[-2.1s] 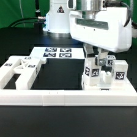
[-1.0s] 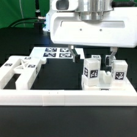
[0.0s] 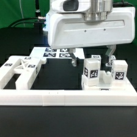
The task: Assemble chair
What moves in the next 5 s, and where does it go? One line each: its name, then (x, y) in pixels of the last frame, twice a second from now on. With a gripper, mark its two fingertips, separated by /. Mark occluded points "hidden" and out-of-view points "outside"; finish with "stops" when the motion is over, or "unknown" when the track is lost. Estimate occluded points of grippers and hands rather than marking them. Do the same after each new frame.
gripper: (79, 65)/(103, 62) (85, 64)/(96, 63) (86, 64)/(98, 64) (89, 62)/(98, 65) (84, 61)/(103, 66) (79, 63)/(105, 65) (77, 64)/(104, 64) (77, 65)/(102, 64) (84, 65)/(96, 64) (85, 64)/(96, 65) (86, 63)/(95, 65)

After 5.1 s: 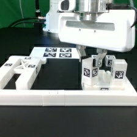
white chair leg: (90, 71) (91, 71) (91, 72) (91, 72) (91, 72) (90, 72) (90, 71) (89, 71) (89, 71) (88, 71) (86, 71)
white chair leg: (119, 73) (119, 72) (118, 72) (118, 72) (118, 72) (118, 72) (117, 72) (116, 72) (116, 72) (116, 72) (115, 72)
gripper: (86, 63)/(95, 65) (88, 63)/(93, 65) (86, 62)/(94, 66) (79, 61)/(98, 66) (75, 61)/(95, 66) (71, 59)/(91, 65) (68, 60)/(92, 63) (73, 57)/(101, 58) (73, 61)/(100, 60) (78, 62)/(94, 61) (80, 62)/(92, 62)

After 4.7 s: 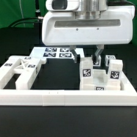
white chair leg: (86, 71) (86, 71) (88, 71) (90, 70) (91, 71) (90, 71) (90, 71) (91, 71) (91, 71) (90, 70) (90, 69)
white chair seat: (100, 81) (101, 81) (102, 81) (102, 81) (102, 81) (101, 80) (101, 80) (101, 80) (101, 80) (101, 79) (100, 79)
white chair leg: (115, 73) (116, 72) (117, 71) (118, 71) (118, 71) (117, 71) (117, 71) (117, 71) (117, 71) (116, 69) (116, 69)
gripper: (80, 62)/(92, 62) (80, 61)/(92, 62) (81, 61)/(91, 63) (88, 59)/(93, 62) (89, 58)/(91, 62) (92, 56)/(97, 65) (88, 57)/(104, 65) (85, 59)/(107, 64) (82, 60)/(107, 63) (79, 61)/(105, 62) (75, 62)/(100, 61)

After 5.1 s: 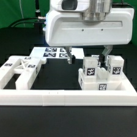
white chair leg: (90, 69) (86, 69) (87, 69) (84, 69) (82, 70) (82, 70) (82, 70) (82, 70) (82, 70) (82, 70) (80, 70)
white chair seat: (100, 79) (97, 79) (99, 80) (96, 80) (95, 81) (95, 81) (95, 81) (95, 81) (95, 81) (95, 81) (93, 80)
white chair leg: (116, 69) (112, 70) (114, 71) (111, 73) (109, 73) (109, 73) (109, 73) (109, 73) (109, 73) (109, 73) (107, 75)
gripper: (75, 63)/(99, 61) (81, 62)/(93, 62) (81, 61)/(93, 62) (78, 61)/(89, 63) (72, 60)/(92, 64) (69, 57)/(93, 62) (69, 59)/(93, 63) (71, 64)/(93, 67) (72, 72)/(94, 76) (73, 75)/(91, 78) (78, 77)/(81, 77)

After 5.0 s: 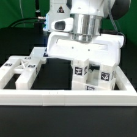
white chair leg: (80, 70) (77, 62) (66, 56) (66, 54) (62, 61) (59, 67) (60, 70) (60, 73) stops
white chair seat: (93, 80) (91, 74) (80, 65) (80, 57) (77, 56) (75, 56) (76, 59) (77, 61) stops
white chair leg: (107, 75) (105, 67) (94, 60) (94, 57) (88, 64) (83, 71) (79, 76) (75, 80) stops
gripper: (78, 77)/(81, 77) (74, 67)/(75, 67) (64, 58)/(65, 59) (63, 51)/(64, 51) (59, 52)/(61, 52) (57, 54)/(58, 54) (49, 58)/(60, 60) (35, 56)/(56, 60) (31, 53)/(54, 57) (21, 62)/(47, 64) (16, 68)/(43, 70)

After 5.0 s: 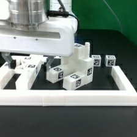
white chair backrest: (20, 71) (20, 71) (20, 71) (20, 71) (20, 71) (19, 70) (17, 70) (17, 59) (19, 41) (26, 36) (41, 30)
gripper: (16, 68)/(43, 70) (17, 70)/(42, 71) (17, 70)/(42, 72) (13, 74)/(37, 74) (12, 80)/(36, 80) (14, 81)/(33, 82) (19, 80)/(29, 81) (19, 59)/(30, 59) (20, 48)/(31, 47) (23, 49)/(34, 49) (38, 39)/(47, 40)

